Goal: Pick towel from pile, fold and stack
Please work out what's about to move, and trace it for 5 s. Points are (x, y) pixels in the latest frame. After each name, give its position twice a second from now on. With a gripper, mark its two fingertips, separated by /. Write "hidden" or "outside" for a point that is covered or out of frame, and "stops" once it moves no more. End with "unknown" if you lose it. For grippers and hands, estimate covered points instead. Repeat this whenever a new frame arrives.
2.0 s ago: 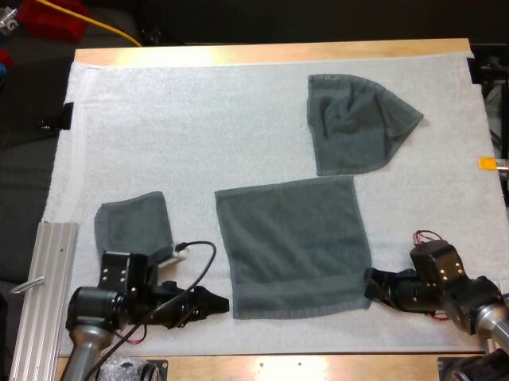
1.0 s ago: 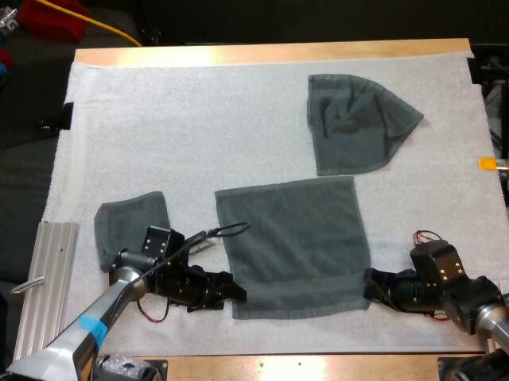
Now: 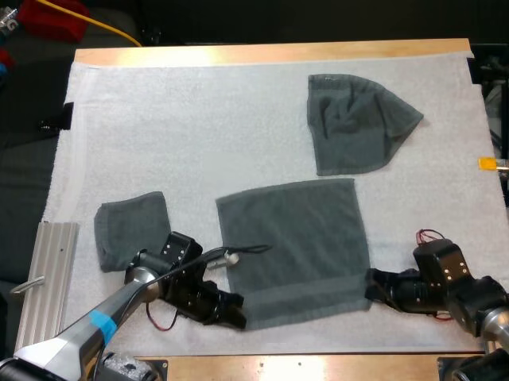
gray-green towel: (295, 253) (298, 267) (297, 255) (292, 243) (293, 237) (295, 232) (294, 226) stops
robot's left gripper: (246, 319)/(246, 319) (252, 336)/(252, 336) (257, 294)/(257, 294) (251, 251)/(251, 251) (241, 231)/(241, 231) (236, 224)/(239, 223) (243, 220)/(257, 209) (237, 221)/(250, 214) (216, 246)/(232, 242) (206, 274)/(222, 275) (207, 260)/(221, 262)
robot's right gripper: (371, 291)/(372, 291) (380, 306)/(381, 306) (364, 276)/(364, 276) (342, 233)/(342, 233) (347, 208)/(347, 208) (351, 204)/(353, 205) (322, 174)/(344, 181) (344, 203)/(373, 202) (365, 232)/(397, 228) (383, 247)/(418, 241) (378, 215)/(416, 204)

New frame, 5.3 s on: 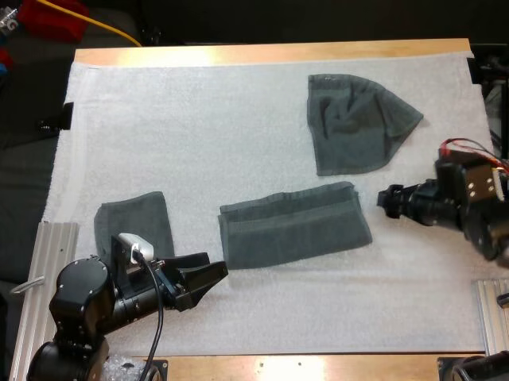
gray-green towel: (294, 226) (294, 226) (294, 226) (294, 226) (308, 228) (341, 232) (375, 236) (370, 238) (357, 239) (353, 240) (353, 240)
robot's left gripper: (209, 262)/(223, 265) (209, 265)/(223, 267) (209, 266)/(223, 267) (209, 266)/(223, 267) (209, 268)/(223, 269) (205, 284)/(222, 282) (200, 291)/(219, 288) stops
robot's right gripper: (385, 199)/(421, 192) (378, 202)/(406, 198) (364, 213)/(386, 213) (339, 222)/(360, 222) (352, 234)/(356, 234) (420, 236)/(421, 236) (446, 236)/(446, 236) (374, 231)/(376, 231) (357, 246)/(358, 246) (332, 245)/(354, 241) (305, 247)/(335, 242)

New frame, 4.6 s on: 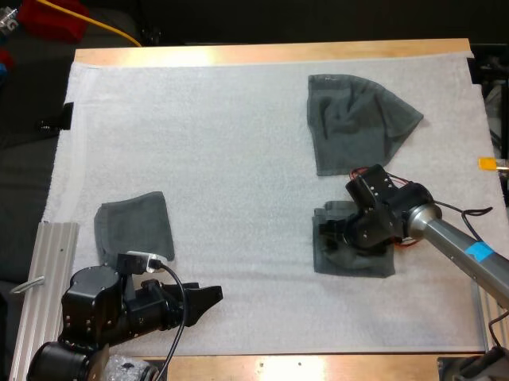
robot's left gripper: (200, 291)/(219, 288) (200, 291)/(219, 288) (200, 291)/(219, 288) (200, 291)/(219, 288) (200, 290)/(219, 288) (209, 274)/(230, 272) (257, 257)/(280, 253) (284, 247)/(308, 236) (301, 249)/(323, 236) (319, 250)/(344, 239) (318, 253)/(344, 239)
robot's right gripper: (325, 246)/(358, 240) (302, 251)/(332, 247) (305, 239)/(336, 231) (351, 233)/(388, 216) (388, 255)/(427, 234) stops

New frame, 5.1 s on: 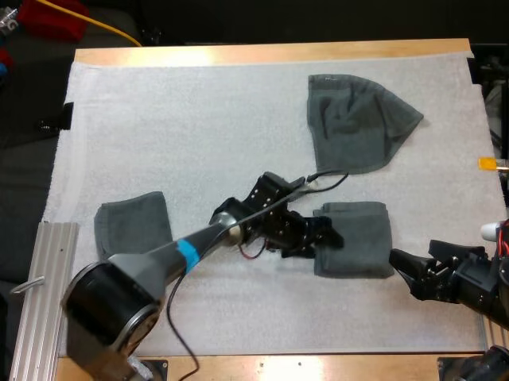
gray-green towel: (352, 240) (357, 239) (349, 234) (337, 228) (315, 222) (249, 220) (184, 217) (154, 217) (144, 225) (136, 229) (134, 229)
robot's left gripper: (324, 254)/(350, 237) (340, 247)/(360, 232) (352, 250)/(361, 244) (358, 236)/(360, 235) (311, 220)/(312, 219) (218, 206)/(219, 206) (174, 202)/(175, 202) (138, 218)/(139, 218) (121, 233)/(122, 232) (106, 234)/(112, 233) (84, 230)/(122, 221)

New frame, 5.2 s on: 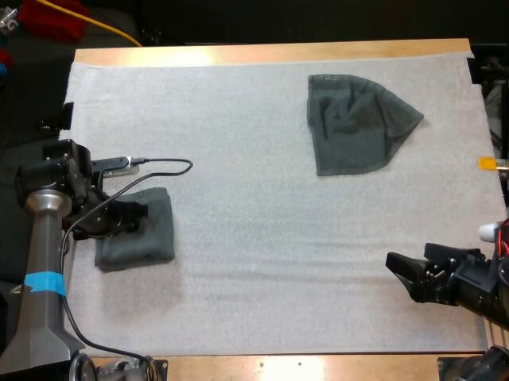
robot's left gripper: (106, 227)/(141, 215) (123, 247)/(155, 234) (119, 248)/(151, 237) (109, 218)/(142, 207) (110, 209)/(143, 198) (102, 195)/(137, 184) (122, 209)/(161, 209) (124, 227)/(164, 231) (120, 244)/(161, 251) (102, 267)/(148, 278) (96, 287)/(143, 302)
robot's right gripper: (387, 260)/(425, 239) (387, 260)/(425, 239) (387, 260)/(425, 239) (387, 260)/(425, 239) (387, 260)/(425, 239) (391, 256)/(430, 235) (403, 244)/(448, 225) (416, 236)/(464, 218) (449, 228)/(502, 219) (483, 234)/outside outside

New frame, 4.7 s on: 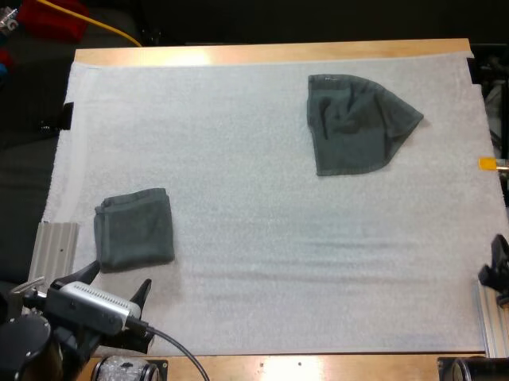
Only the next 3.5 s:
robot's left gripper: (98, 271)/(145, 282) (88, 309)/(136, 326) (88, 341)/(136, 356) (109, 286)/(153, 299) (127, 269)/(167, 280) stops
robot's right gripper: (498, 246)/outside outside outside (501, 267)/outside (478, 264)/outside stops

